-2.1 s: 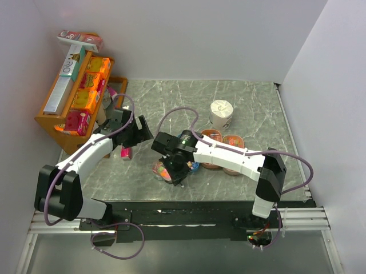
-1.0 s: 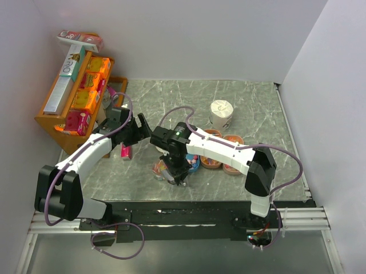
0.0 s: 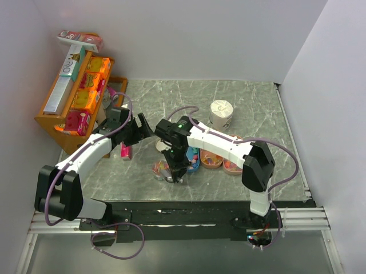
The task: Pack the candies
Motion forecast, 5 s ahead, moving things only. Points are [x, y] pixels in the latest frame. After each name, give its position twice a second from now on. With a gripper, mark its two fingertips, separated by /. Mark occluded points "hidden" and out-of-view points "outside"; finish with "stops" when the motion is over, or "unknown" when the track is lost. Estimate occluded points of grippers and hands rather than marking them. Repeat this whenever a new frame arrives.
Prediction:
metal scoop: [170, 175] [187, 167] [226, 161] [237, 162] [235, 164] [233, 161] [233, 158] [234, 155] [237, 155] [236, 156] [233, 155]
robot's right gripper: [175, 182]/[176, 181] [190, 172]/[191, 171] [229, 165]/[230, 165] [241, 171]/[241, 171] [237, 173]/[237, 173] [235, 171]/[235, 171] [235, 166]/[236, 166] [236, 162]/[236, 162] [239, 164]/[239, 164] [237, 163]/[237, 163] [235, 162]/[236, 162]

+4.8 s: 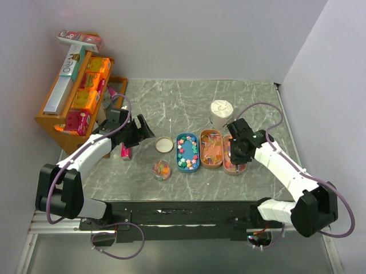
metal scoop: [234, 156] [231, 154] [215, 156] [193, 162] [176, 175] [169, 179] [166, 178] [166, 178] [168, 178] stops
robot's right gripper: [235, 163]/[236, 163] [231, 161]/[232, 161] [219, 161]/[220, 161] [200, 168]/[200, 167] [180, 185]/[181, 184] [176, 190]/[177, 189] [173, 187]/[173, 186] [173, 187]/[173, 187] [173, 188]/[173, 188] [174, 185]/[175, 185] [175, 188]/[176, 188]

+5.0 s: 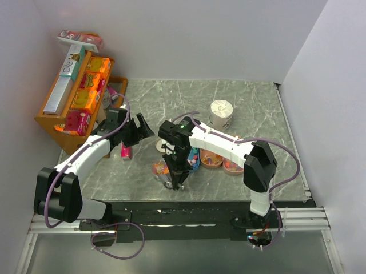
metal scoop: [169, 180] [167, 181] [165, 179] [187, 168] [232, 158] [267, 157] [275, 159] stops
robot's left gripper: [139, 142]/[154, 134] [139, 142]/[154, 134] [139, 142]/[154, 134] [138, 142]/[153, 134] [139, 142]/[153, 134] [137, 140]/[152, 133] [135, 145]/[150, 136] [134, 150]/[150, 143] [137, 152]/[152, 145] [145, 144]/[157, 139] [155, 145]/[159, 144]
robot's right gripper: [175, 188]/[176, 188] [172, 187]/[172, 187] [168, 187]/[168, 187] [178, 180]/[178, 180] [226, 164]/[226, 164] [266, 161]/[267, 161] [272, 167]/[273, 168] [264, 169]/[265, 170] [261, 167]/[265, 171] [263, 153]/[273, 166] [266, 148]/[274, 161]

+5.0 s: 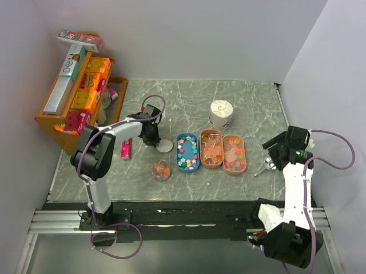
gold jar lid: [164, 145] [165, 145] [170, 135] hidden hidden [163, 152] [163, 152] [163, 153] [164, 153] [165, 154] hidden
robot's left gripper: [155, 145]/[158, 144] [156, 144]/[156, 144] [162, 135]/[162, 135] [161, 147]/[161, 147] [155, 151]/[155, 151] [153, 153]/[153, 153] [153, 153]/[153, 153] [154, 154]/[154, 154] [154, 153]/[154, 153] [151, 149]/[160, 148] [134, 139]/[150, 132]
robot's right gripper: [266, 148]/[274, 161] [259, 139]/[266, 148] [207, 134]/[218, 130] [161, 156]/[169, 140] [162, 159]/[166, 145] [160, 163]/[163, 149] [163, 168]/[166, 154] [162, 169]/[164, 154] [163, 160]/[165, 153] [168, 152]/[168, 152] [180, 144]/[181, 144]

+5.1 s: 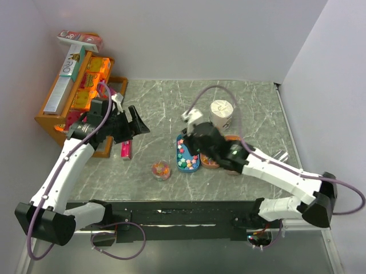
gold jar lid: hidden [173, 157] [172, 161] [169, 167] [167, 164] [165, 165] [164, 166] [161, 168] stops
robot's left gripper: [132, 137]/[149, 130] [136, 151]/[152, 144] [135, 167]/[149, 160] [140, 169]/[151, 164] [143, 171]/[153, 166] [146, 174]/[156, 170] [148, 175]/[158, 171] [149, 175]/[158, 171] [150, 174]/[156, 171] [149, 171]/[154, 169] [148, 168]/[153, 166]
robot's right gripper: [185, 141]/[186, 140] [177, 151]/[177, 151] [170, 164]/[171, 164] [169, 165]/[169, 165] [169, 162]/[171, 163] [167, 164]/[171, 165] [167, 168]/[172, 169] [164, 170]/[169, 171] [164, 170]/[169, 171] [166, 166]/[172, 167] [168, 165]/[174, 165]

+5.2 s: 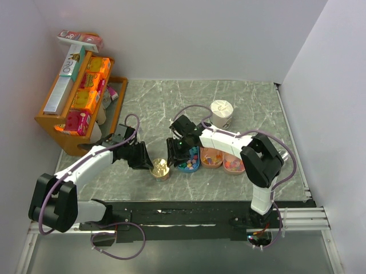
robot's left gripper: [148, 168]/[153, 166] [149, 167]/[152, 166] [150, 168]/[153, 167] [150, 167]/[153, 166] [151, 167]/[155, 165] [153, 166]/[159, 163] [151, 165]/[158, 162] [151, 162]/[154, 161] [153, 165]/[154, 164] [153, 166]/[154, 165] [159, 166]/[160, 166]

